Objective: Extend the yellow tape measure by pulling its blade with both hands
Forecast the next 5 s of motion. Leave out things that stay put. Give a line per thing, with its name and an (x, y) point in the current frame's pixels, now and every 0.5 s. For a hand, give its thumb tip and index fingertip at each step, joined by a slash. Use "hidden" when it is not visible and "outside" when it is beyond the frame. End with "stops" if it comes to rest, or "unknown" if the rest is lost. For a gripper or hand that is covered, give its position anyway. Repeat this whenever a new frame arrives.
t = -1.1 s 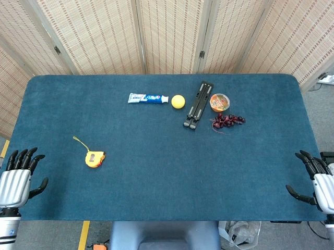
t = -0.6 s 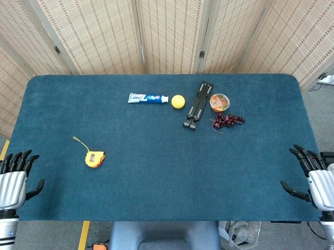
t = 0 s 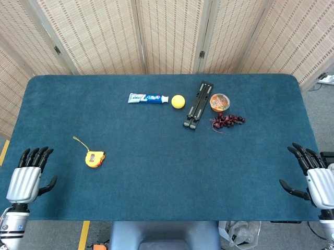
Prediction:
yellow tape measure: (94, 159) (94, 159) (94, 159) (94, 159) (95, 159) (95, 158) (101, 154) (113, 149) (129, 148) (142, 148) (148, 150)
left robot hand: (56, 177)/(53, 149) (86, 177)/(91, 147) (94, 174)/(98, 147) (95, 171)/(98, 148) (94, 169)/(96, 148) (94, 168)/(96, 149) (101, 163)/(102, 144) (113, 159)/(115, 139) (127, 158)/(132, 137) (140, 158)/(144, 137) (146, 159)/(151, 138)
right robot hand: (280, 180)/(288, 147) (282, 181)/(290, 148) (284, 182)/(293, 149) (286, 182)/(294, 149) (286, 183)/(295, 150) (286, 183)/(295, 150) (270, 178)/(275, 148) (241, 170)/(239, 144) (198, 158)/(195, 142) (175, 152)/(172, 138) (164, 152)/(161, 139)

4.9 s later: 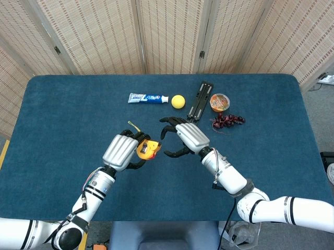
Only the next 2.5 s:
yellow tape measure: (148, 149) (151, 150) (149, 149) (146, 148) (142, 148) (130, 146)
left robot hand: (146, 159)/(150, 138) (148, 160)/(153, 139) (147, 159)/(152, 138) (144, 158)/(148, 137) (140, 158)/(144, 137) (129, 156)/(132, 136)
right robot hand: (164, 152)/(162, 139) (161, 152)/(159, 140) (161, 154)/(160, 144) (163, 153)/(164, 147) (164, 149)/(166, 146) (177, 146)/(179, 144)

